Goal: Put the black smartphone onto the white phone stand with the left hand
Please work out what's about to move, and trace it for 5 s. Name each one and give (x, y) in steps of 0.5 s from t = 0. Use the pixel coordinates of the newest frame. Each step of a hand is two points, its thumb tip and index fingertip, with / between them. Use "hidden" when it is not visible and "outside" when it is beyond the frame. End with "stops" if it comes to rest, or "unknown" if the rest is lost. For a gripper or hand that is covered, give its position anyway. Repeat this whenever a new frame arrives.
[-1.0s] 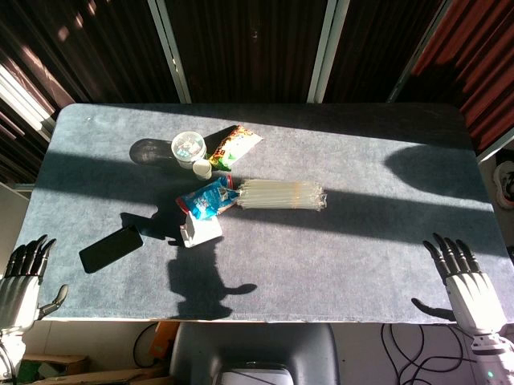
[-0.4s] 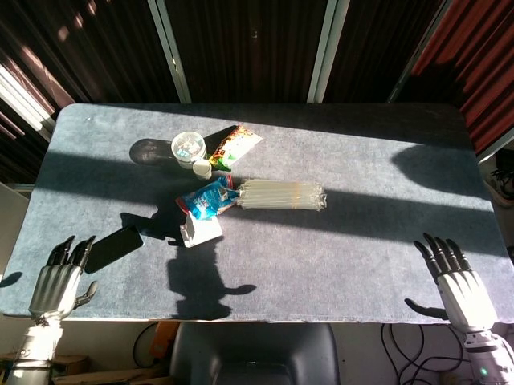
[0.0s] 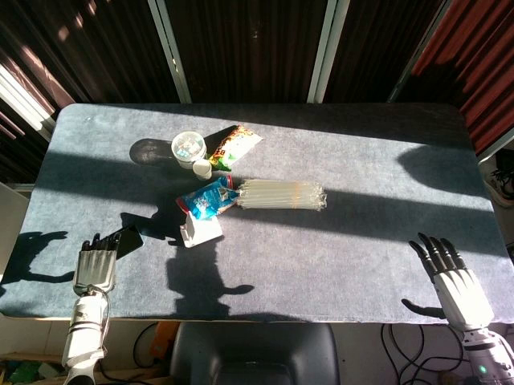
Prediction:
black smartphone: (111, 249) (111, 249) (111, 249) (110, 249) (105, 249) (105, 248) (119, 243) (119, 232) (133, 216) (165, 212) (182, 213)
left robot hand: (111, 269)/(120, 234) (124, 259)/(126, 225) (123, 259)/(126, 225) (118, 258)/(124, 226) (113, 258)/(118, 226) (113, 257)/(117, 225) (126, 257)/(121, 225) (125, 248)/(122, 213) (137, 237)/(128, 202) (168, 231)/(159, 196) (184, 228)/(174, 197)

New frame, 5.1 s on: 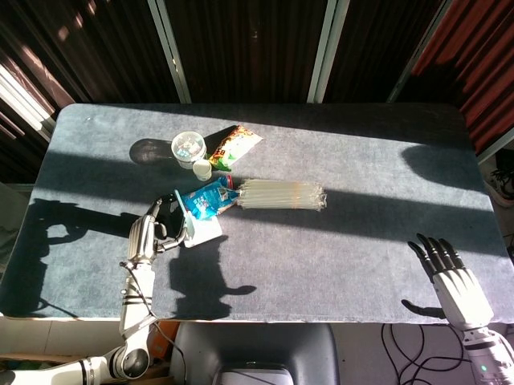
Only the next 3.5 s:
left robot hand: (186, 228)/(175, 197) (192, 230)/(176, 200) (194, 232)/(178, 203) (193, 232)/(177, 203) (195, 235)/(180, 204) (196, 237)/(181, 201) (198, 241)/(179, 200) (105, 273)/(102, 225)

